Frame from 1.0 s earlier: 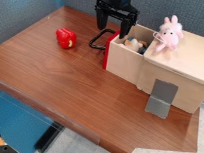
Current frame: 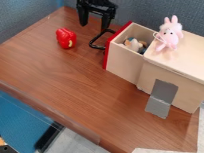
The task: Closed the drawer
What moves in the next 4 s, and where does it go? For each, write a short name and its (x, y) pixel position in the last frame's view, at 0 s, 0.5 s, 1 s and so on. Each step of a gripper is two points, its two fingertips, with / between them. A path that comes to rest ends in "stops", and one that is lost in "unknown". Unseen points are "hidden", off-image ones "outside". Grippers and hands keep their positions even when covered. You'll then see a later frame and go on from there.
wooden drawer with red front: (130, 52) (130, 52) (130, 52) (131, 53) (139, 57) (155, 64) (162, 67) (166, 68) (167, 69)
pink plush rabbit: (170, 34) (170, 34) (170, 34) (170, 34) (170, 34) (170, 34) (170, 34) (172, 33) (177, 33)
black robot gripper: (83, 26)/(104, 31) (85, 35)/(103, 41) (86, 41)/(100, 45) (89, 46)/(97, 48) (98, 51)/(102, 53) (113, 57)/(117, 59) (119, 57)/(123, 59) (123, 53)/(129, 56) (125, 45)/(136, 50)

